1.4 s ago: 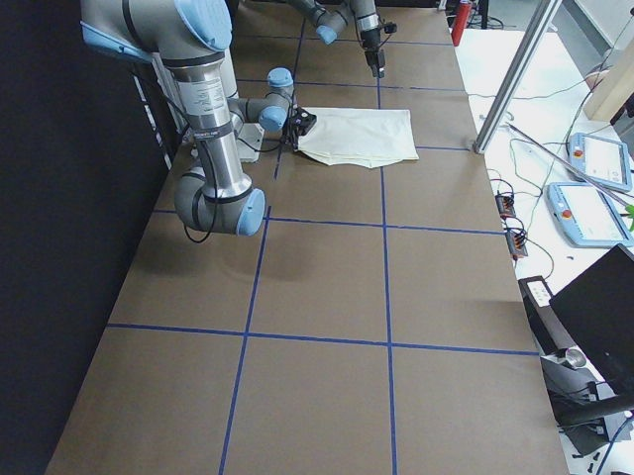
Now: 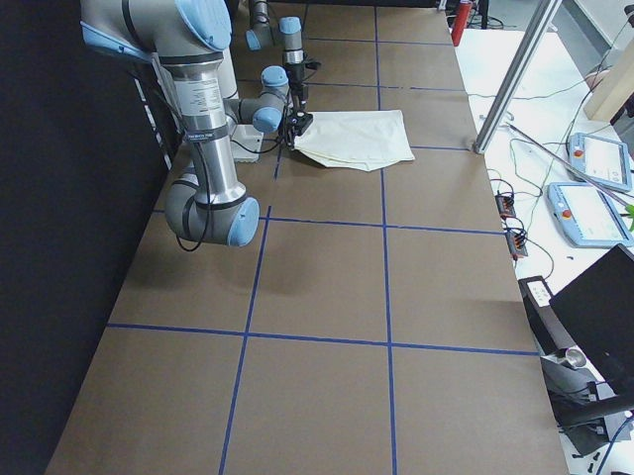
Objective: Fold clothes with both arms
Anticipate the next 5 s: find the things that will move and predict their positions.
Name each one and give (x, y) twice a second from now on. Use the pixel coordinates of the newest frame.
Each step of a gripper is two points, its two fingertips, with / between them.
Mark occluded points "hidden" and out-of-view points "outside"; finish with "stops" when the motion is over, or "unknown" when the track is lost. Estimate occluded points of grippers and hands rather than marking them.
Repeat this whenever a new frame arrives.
cream cloth garment: (354, 140) (354, 140) (354, 140) (353, 140) (352, 140) (345, 140) (332, 142) (339, 144) (345, 146) (350, 147) (351, 146)
robot's left gripper: (294, 107)/(302, 110) (288, 111)/(294, 114) (285, 113)/(290, 115) (282, 114)/(286, 117) (286, 115)/(286, 115) (284, 104)/(284, 104) (277, 88)/(277, 88) (303, 83)/(303, 83) (344, 85)/(344, 85) (363, 94)/(363, 94) (378, 106)/(378, 106)
robot's right gripper: (293, 146)/(292, 147) (293, 146)/(292, 147) (293, 146)/(292, 147) (292, 146)/(292, 147) (293, 146)/(292, 147) (283, 144)/(283, 145) (269, 136)/(268, 137) (294, 130)/(293, 131) (331, 141)/(330, 141) (349, 148)/(348, 149) (369, 156)/(364, 162)

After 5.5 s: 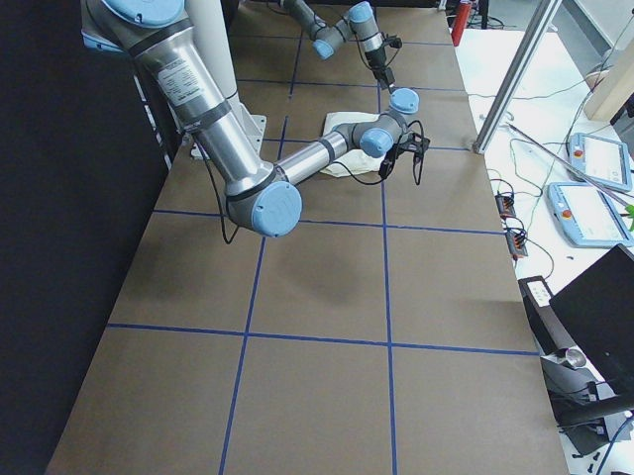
robot's left gripper: (385, 90)/(392, 94) (383, 51)/(384, 57) (380, 1)/(375, 9) outside outside outside outside outside outside outside outside
robot's right gripper: (394, 159)/(384, 177) (408, 191)/(401, 214) (418, 244)/(418, 273) (397, 283)/(401, 316) (378, 292)/(380, 326) (371, 295)/(373, 329) (373, 288)/(376, 321) (373, 284)/(377, 317) (372, 279)/(377, 312) stops

